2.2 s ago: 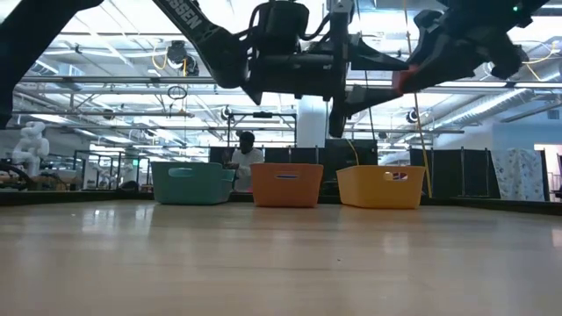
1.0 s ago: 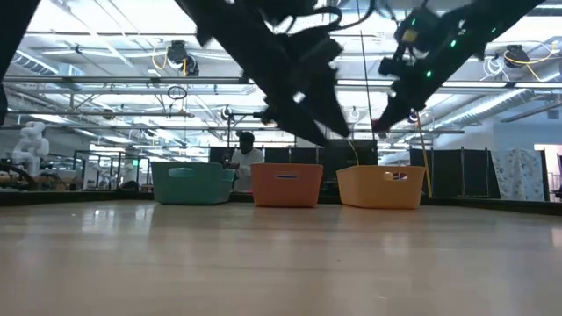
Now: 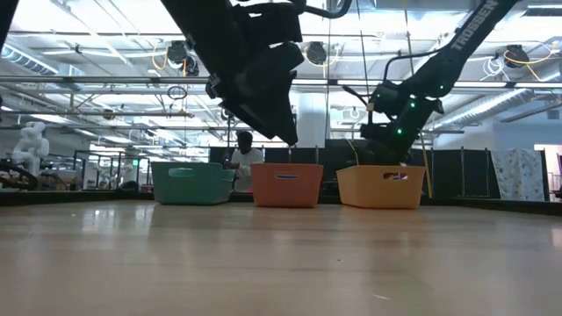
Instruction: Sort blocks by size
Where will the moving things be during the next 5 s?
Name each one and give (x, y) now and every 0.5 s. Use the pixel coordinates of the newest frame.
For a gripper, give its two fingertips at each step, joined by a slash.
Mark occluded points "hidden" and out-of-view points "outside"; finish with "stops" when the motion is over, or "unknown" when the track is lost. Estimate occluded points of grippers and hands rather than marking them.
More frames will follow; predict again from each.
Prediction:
robot's left gripper: (273, 137)/(293, 142) (273, 135)/(293, 141) (273, 137)/(294, 143) (275, 136)/(295, 143) (285, 131)/(302, 140) (305, 124)/(325, 126) (313, 122)/(333, 121) stops
robot's right gripper: (369, 184)/(373, 184) (367, 184)/(373, 183) (389, 154)/(394, 155) (446, 143)/(445, 148) (516, 130)/(510, 134) outside outside outside outside outside outside

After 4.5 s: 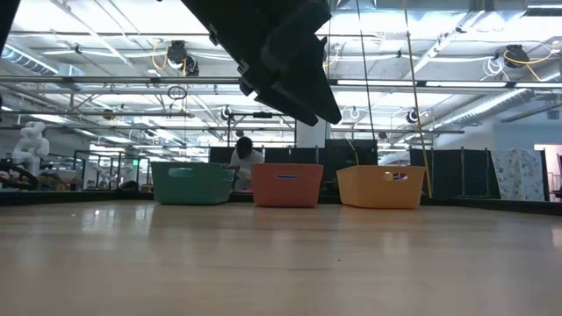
orange block: hidden hidden hidden hidden (381, 135) (385, 156) hidden hidden hidden hidden hidden
robot's left gripper: (316, 122)/(337, 119) (315, 122)/(337, 119) (315, 122)/(336, 120) (296, 132)/(313, 133) (276, 135)/(289, 139) (251, 133)/(265, 140) (229, 155)/(245, 165) (231, 155)/(247, 164) (188, 118)/(199, 118) (40, 107)/(37, 62) outside
robot's right gripper: outside outside outside (464, 167)/(462, 164) (380, 128)/(382, 126) (384, 151)/(388, 150) (389, 184)/(393, 182) (387, 190)/(393, 187) (380, 150)/(389, 149) (379, 114)/(387, 116) (362, 102)/(367, 106)

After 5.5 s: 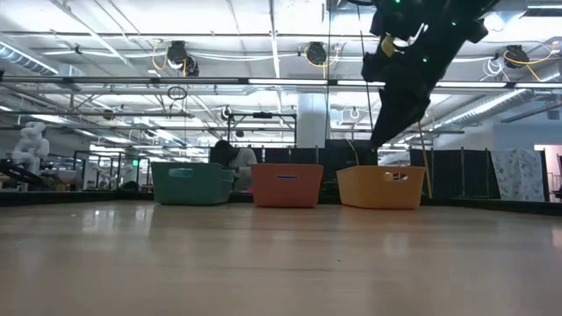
pale green block: hidden hidden hidden (4, 151) (64, 139) (164, 118) (232, 103) (251, 94) (270, 86) (293, 90) (320, 103)
robot's left gripper: outside outside outside outside (88, 141)/(91, 128) (195, 132)/(203, 115) (246, 109)/(254, 87) (282, 100)/(290, 74) (285, 97)/(294, 70) (284, 92)/(290, 54) (223, 156)/(227, 135)
robot's right gripper: (373, 142)/(376, 144) (373, 140)/(375, 143) (373, 153)/(371, 156) (354, 152)/(342, 151) (297, 120)/(294, 115) (277, 108)/(278, 100) (266, 99)/(270, 90) (265, 99)/(269, 93) (269, 102)/(270, 98) (270, 97)/(273, 96) (305, 92)/(309, 90)

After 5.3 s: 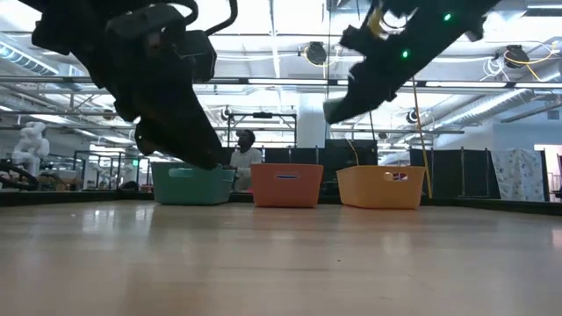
robot's left gripper: (214, 165)/(218, 147) (208, 173)/(212, 160) (208, 172)/(210, 160) (215, 168)/(216, 159) (220, 164)/(222, 153) (207, 168)/(202, 155) (98, 110)/(53, 71) outside outside outside (57, 237)/outside
robot's right gripper: (330, 120)/(333, 118) (356, 150)/(361, 147) (373, 181)/(378, 180) (371, 189)/(380, 187) (362, 134)/(370, 135) (362, 97)/(365, 103) (373, 93)/(373, 99) (379, 127)/(378, 130) (373, 123)/(373, 126) (371, 119)/(371, 123) (381, 111)/(377, 116)

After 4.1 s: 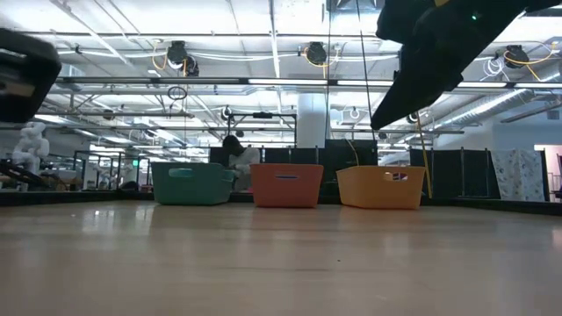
orange block: hidden hidden (102, 207) (274, 153) (331, 115) (341, 103) (343, 100) (354, 105) (370, 118) (375, 145) hidden
robot's left gripper: outside outside (106, 229)/(41, 231) (279, 174)/(275, 158) (323, 150)/(327, 128) (341, 119)/(345, 91) (342, 126)/(351, 82) (277, 206)/(292, 174) (250, 222)/(264, 203) (243, 223)/(255, 211) (241, 225)/(254, 213)
robot's right gripper: (373, 123)/(373, 127) (371, 116)/(371, 121) (383, 108)/(375, 112) (392, 129)/(366, 120) (349, 127)/(326, 105) (338, 123)/(323, 103) (334, 119)/(325, 107) (348, 123)/(343, 113) (367, 127)/(366, 120) (373, 146)/(375, 144) (380, 181)/(385, 181)

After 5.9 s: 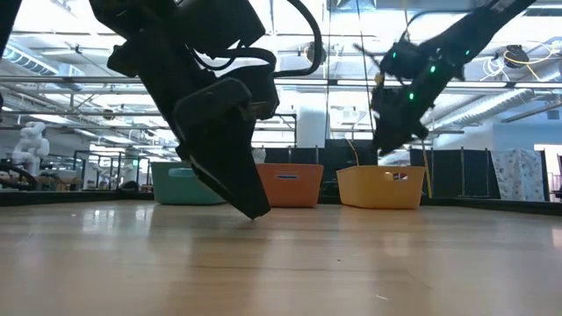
robot's left gripper: (254, 217)/(262, 213) (254, 214)/(262, 211) (230, 168)/(241, 152) (162, 169)/(171, 156) outside outside outside outside outside outside outside
robot's right gripper: (371, 154)/(380, 156) (359, 112)/(367, 117) (356, 94)/(360, 100) (350, 72)/(350, 80) (342, 40)/(338, 51) (350, 37)/(342, 48) (348, 49)/(339, 60) (338, 63)/(329, 73) (339, 60)/(330, 70) (340, 57)/(330, 67) (329, 37)/(321, 51)

